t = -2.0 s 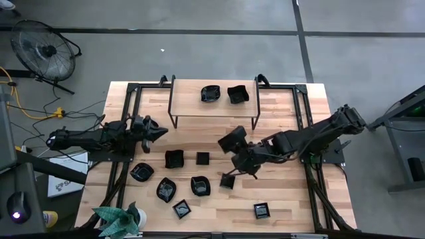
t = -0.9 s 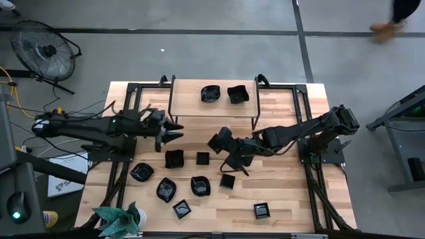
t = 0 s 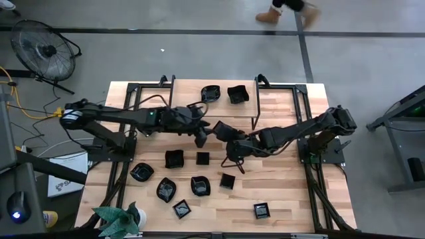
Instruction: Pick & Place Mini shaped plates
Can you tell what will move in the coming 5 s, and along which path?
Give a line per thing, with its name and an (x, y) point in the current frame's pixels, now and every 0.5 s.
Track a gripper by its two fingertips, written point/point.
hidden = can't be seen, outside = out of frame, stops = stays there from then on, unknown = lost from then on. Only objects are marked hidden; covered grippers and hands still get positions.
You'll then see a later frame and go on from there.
small black square plate: (218, 131) (218, 133) (217, 133) (217, 133) (217, 134) (218, 132) (206, 110) (199, 100) (194, 95) (190, 92) (190, 93)
robot's left gripper: (210, 124)/(214, 130) (211, 127)/(215, 133) (213, 131)/(214, 133) (214, 133)/(214, 133) (214, 133)/(214, 133) (213, 132)/(213, 132) (198, 109)/(198, 109) (188, 94)/(188, 94) (185, 93)/(185, 93) stops
robot's right gripper: (225, 132)/(225, 132) (225, 135)/(225, 135) (224, 136)/(224, 136) (224, 136)/(224, 136) (224, 138)/(223, 138) (228, 141)/(223, 135) (239, 128)/(242, 117) (239, 135)/(243, 124) (239, 134)/(243, 124) (239, 137)/(243, 126) (239, 138)/(243, 127)

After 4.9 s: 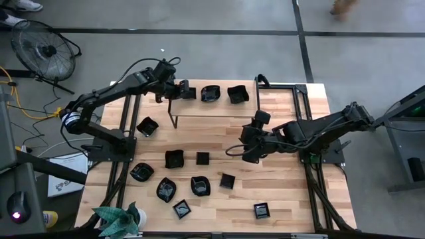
robot's left gripper: (185, 95)/(185, 95) (182, 97)/(183, 96) (183, 92)/(185, 91) (179, 85)/(181, 84) (166, 99)/(169, 100) (159, 118)/(161, 118) (154, 127)/(156, 128) (154, 130)/(156, 131) (157, 135)/(160, 136) (150, 128)/(153, 128) (144, 119)/(152, 117)
robot's right gripper: (239, 138)/(243, 127) (239, 139)/(242, 128) (239, 139)/(242, 128) (240, 140)/(243, 129) (245, 139)/(248, 127) (268, 113)/(274, 102) (277, 98)/(285, 89) (278, 95)/(286, 87) (278, 96)/(286, 87) (277, 100)/(283, 90) (275, 103)/(281, 93)

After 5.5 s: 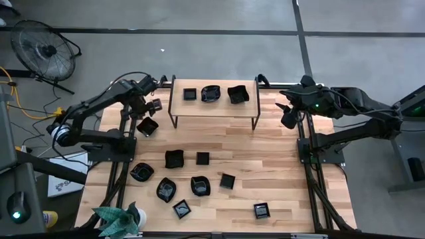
robot's left gripper: (145, 118)/(152, 115) (142, 121)/(150, 117) (142, 121)/(150, 118) (149, 127)/(157, 128) (150, 132)/(156, 136) (150, 134)/(156, 138) (149, 132)/(156, 136) (146, 135)/(153, 140) (148, 134)/(154, 139) (151, 136)/(152, 137) (149, 137)/(149, 137)

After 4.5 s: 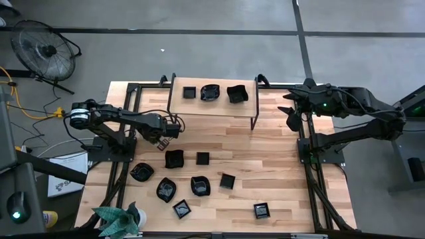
black wavy plate: (149, 133) (148, 133) (153, 126) (164, 118) (186, 108) (208, 97) (219, 91) (219, 89) stops
robot's left gripper: (150, 136)/(152, 137) (149, 137)/(149, 137) (149, 131)/(149, 131) (163, 120)/(163, 120) (182, 105)/(182, 105) (211, 98)/(211, 98) (210, 94)/(210, 94) stops
robot's right gripper: (277, 108)/(282, 98) (277, 108)/(282, 98) (277, 108)/(282, 98) (277, 108)/(282, 98) (277, 109)/(281, 99) (273, 105)/(278, 96) (251, 100)/(258, 91) (235, 93)/(242, 83) (229, 90)/(235, 81) (226, 91)/(231, 83) (227, 88)/(229, 84)

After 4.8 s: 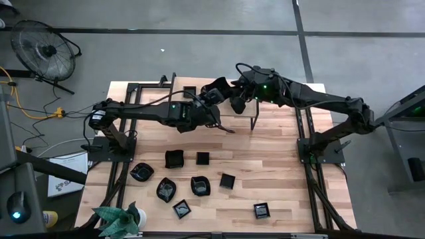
black wavy plate: (221, 88) (221, 88) (221, 89) (222, 90) (222, 90) (222, 91) (223, 90) (226, 85) (232, 83) (238, 81) (241, 81)
robot's left gripper: (209, 91)/(209, 91) (210, 91)/(210, 91) (211, 93)/(211, 93) (213, 95)/(212, 95) (218, 94)/(215, 97) (221, 97)/(217, 100) (222, 98)/(217, 104) (209, 93)/(204, 101) (182, 86)/(184, 96) (164, 80)/(170, 89) (150, 86)/(159, 95)
robot's right gripper: (227, 89)/(230, 84) (228, 87)/(229, 85) (228, 87)/(228, 87) (227, 88)/(227, 88) (227, 88)/(227, 88) (227, 88)/(227, 88) (228, 86)/(228, 86) (232, 81)/(232, 81) (238, 77)/(238, 77) (249, 81)/(249, 81) (249, 81)/(249, 81)

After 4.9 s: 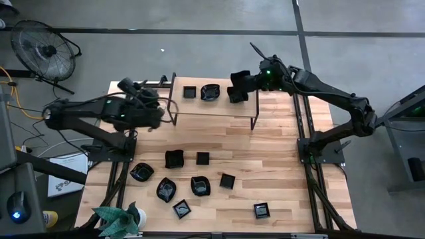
black wavy plate: (241, 80) (239, 84) (237, 88) (237, 90) (236, 91) (235, 92) stops
robot's left gripper: (148, 82)/(157, 90) (167, 96)/(171, 106) (170, 94)/(173, 103) (170, 93)/(173, 101) (169, 92)/(172, 100) (169, 92)/(172, 100) (169, 92)/(172, 100) (169, 92)/(172, 99) (169, 93)/(172, 100) (169, 94)/(172, 101) (171, 102)/(173, 106)
robot's right gripper: (250, 81)/(250, 81) (246, 85)/(246, 85) (246, 88)/(246, 88) (246, 90)/(246, 90) (245, 90)/(245, 90) (245, 90)/(245, 90) (242, 93)/(244, 92) (243, 90)/(248, 89) (252, 101)/(256, 99) (252, 131)/(254, 126) (262, 170)/(263, 164)

